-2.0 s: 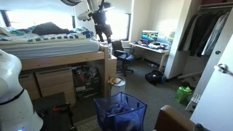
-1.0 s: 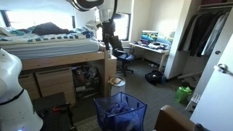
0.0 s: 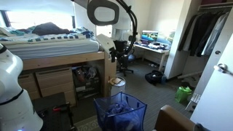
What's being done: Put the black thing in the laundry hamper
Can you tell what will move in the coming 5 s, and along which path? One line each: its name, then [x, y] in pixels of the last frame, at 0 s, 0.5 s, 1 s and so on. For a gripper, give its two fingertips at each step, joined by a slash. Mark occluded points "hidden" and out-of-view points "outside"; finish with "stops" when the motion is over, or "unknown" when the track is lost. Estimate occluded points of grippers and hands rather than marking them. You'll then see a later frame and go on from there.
gripper: [121, 71]/[114, 63] [129, 84]/[123, 73] [143, 116]/[139, 99] [150, 125]/[145, 107] [148, 128]/[144, 109] outside/[143, 120] outside/[145, 126] outside outside outside outside

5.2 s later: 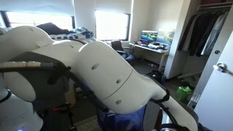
black glove: hidden hidden hidden hidden hidden [142, 113] [136, 109] [133, 108] [126, 104] [120, 100] [119, 103]
gripper: outside outside outside outside [168, 126]/[167, 124] [147, 105]/[147, 104] [143, 103]/[143, 102] [141, 101]/[140, 100] [131, 94]/[130, 93] [124, 96]/[123, 95] [122, 100]/[121, 99]

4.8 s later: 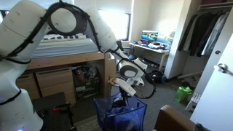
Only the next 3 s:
black glove: [119, 103] [119, 102] [122, 97] [122, 97] [126, 102] [130, 109] [130, 109]
gripper: [122, 98]/[122, 98] [122, 98]/[121, 97] [125, 93]/[125, 93] [127, 93]/[126, 93] [127, 94]/[125, 92] [129, 94]/[123, 88] [130, 91]/[123, 84]

